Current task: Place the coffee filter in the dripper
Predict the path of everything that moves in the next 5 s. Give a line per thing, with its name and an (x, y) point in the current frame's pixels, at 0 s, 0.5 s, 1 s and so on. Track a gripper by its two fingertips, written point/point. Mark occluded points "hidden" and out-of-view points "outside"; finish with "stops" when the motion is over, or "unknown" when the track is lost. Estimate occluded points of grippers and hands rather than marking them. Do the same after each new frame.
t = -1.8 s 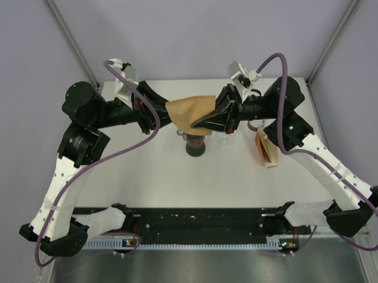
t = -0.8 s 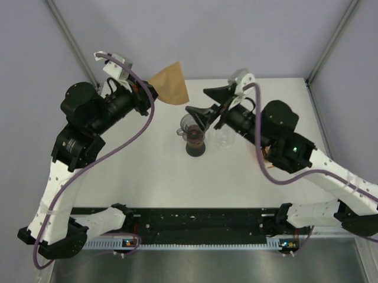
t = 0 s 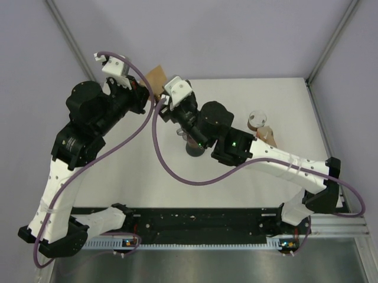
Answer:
robot's left gripper: (152, 87)/(152, 87) (152, 87)/(152, 87) (149, 85)/(149, 85) (152, 87)/(152, 87) (154, 89)/(154, 89) (146, 80)/(158, 85) (147, 79)/(147, 79) (146, 79)/(146, 79) (149, 82)/(149, 82) stops
robot's right gripper: (155, 96)/(168, 84) (158, 91)/(170, 82) (166, 82)/(166, 81) (163, 84)/(167, 80) (165, 80)/(166, 80) (164, 80)/(164, 80) (159, 78)/(159, 78) (162, 77)/(164, 76) (162, 72)/(162, 72) (169, 76)/(169, 76) (167, 78)/(171, 75)

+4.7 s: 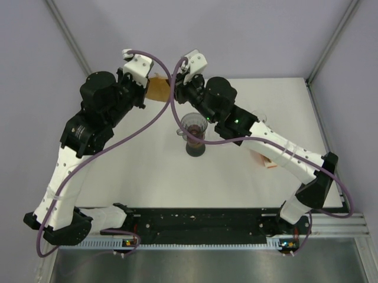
brown paper coffee filter: (158, 88) (158, 87) (158, 86) (160, 91) (162, 95) (164, 99) (176, 103) (190, 106) (190, 113) (193, 119) (194, 120)
robot's left gripper: (147, 81)/(147, 81) (146, 80)/(146, 80) (145, 77)/(145, 77) (144, 78)/(144, 78) (146, 79)/(146, 79) (153, 98)/(153, 98) (169, 106)/(169, 106) (172, 104)/(180, 108) (165, 106)/(176, 109) stops
robot's right gripper: (167, 78)/(172, 75) (167, 77)/(167, 77) (167, 78)/(170, 76) (167, 78)/(167, 78) (170, 77)/(170, 77) (174, 93)/(182, 86) (184, 99)/(187, 97) (200, 106)/(200, 106) (198, 116)/(199, 116) (192, 113)/(202, 107) (196, 110)/(196, 110)

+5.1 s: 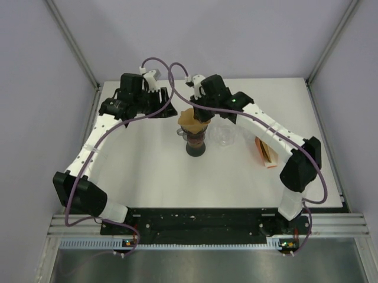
robot's left gripper: (166, 113)/(176, 113) (171, 122)/(180, 120) (172, 122)/(180, 119) (176, 122)/(182, 120) (178, 124)/(183, 123) (178, 124)/(184, 123) (178, 124)/(185, 124) (179, 125)/(186, 125) (177, 120)/(188, 120) (163, 109)/(175, 109) (142, 111)/(154, 107)
robot's right gripper: (194, 118)/(195, 118) (192, 129)/(193, 128) (193, 128)/(193, 128) (192, 124)/(192, 124) (192, 124)/(192, 123) (193, 116)/(195, 116) (201, 115)/(211, 110) (204, 120)/(213, 116) (201, 121)/(211, 116) (207, 115)/(210, 112) (202, 168)/(202, 168)

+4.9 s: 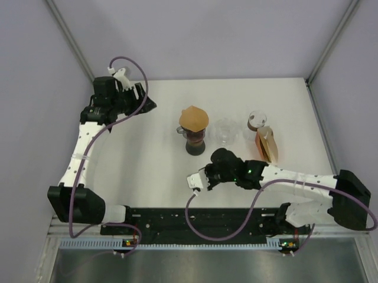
brown paper coffee filter: (194, 119) (192, 113) (189, 105) (185, 93) stops
smoky dripper on dark carafe: (194, 134) (192, 128) (190, 122) (187, 110) stops
glass carafe with brown band: (255, 125) (255, 125) (255, 125) (255, 125) (255, 125) (255, 125) (255, 125) (255, 123) (256, 111) (238, 112) (199, 133)
robot's left gripper: (144, 108)/(156, 105) (138, 111)/(149, 107) (136, 109)/(146, 105) (132, 109)/(142, 104) (129, 110)/(144, 104) (125, 114)/(140, 108) (124, 113)/(138, 107) (124, 114)/(137, 107) stops
robot's right gripper: (201, 171)/(201, 171) (198, 160)/(197, 160) (194, 146)/(194, 146) (188, 131)/(188, 131) (189, 142)/(186, 132) (194, 134)/(204, 114) (256, 109)/(272, 109) (258, 116)/(269, 116) (263, 115)/(263, 115) (260, 93)/(261, 93) (204, 122)/(205, 122)

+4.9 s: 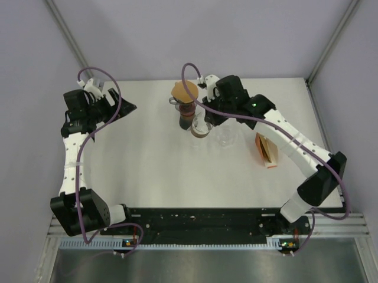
glass carafe with brown band: (200, 130) (196, 144) (193, 147) stops
clear glass dripper: (225, 132) hidden hidden (225, 132) (225, 132) (224, 126) (221, 120) (216, 119) (216, 119) (213, 118) (206, 117)
robot's left gripper: (122, 113)/(135, 106) (123, 113)/(135, 107) (123, 113)/(135, 107) (123, 113)/(136, 106) (124, 113)/(136, 106) (141, 110)/(152, 108) (194, 116)/(204, 129) (198, 119)/(209, 134) (200, 120)/(206, 129) (201, 124)/(203, 126) (196, 124)/(197, 125)
robot's right gripper: (206, 119)/(206, 119) (202, 137)/(202, 137) (194, 137)/(206, 133) (226, 112)/(241, 109) (231, 128)/(235, 128) (234, 126)/(235, 126) (228, 113)/(228, 113) (223, 113)/(224, 113) (224, 113)/(224, 113) (221, 112)/(222, 112) (212, 113)/(221, 115)

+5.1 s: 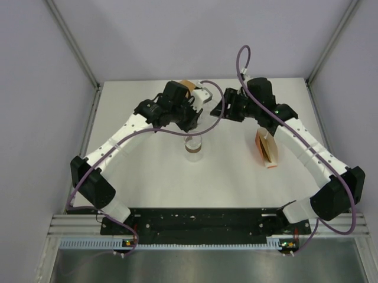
clear glass dripper: (204, 116) (200, 124) (195, 131) stops
robot's left gripper: (194, 124)/(196, 126) (181, 139)/(182, 140) (180, 140)/(182, 142) (179, 137)/(185, 145) (176, 128)/(183, 137) stops
robot's right gripper: (211, 113)/(221, 115) (213, 111)/(226, 112) (218, 110)/(232, 110) (244, 116)/(253, 116) (264, 148)/(270, 149) (267, 150)/(270, 150) (266, 149)/(267, 149) (264, 146)/(269, 147) (265, 148)/(269, 148) (269, 146)/(270, 146) (271, 142)/(272, 142)

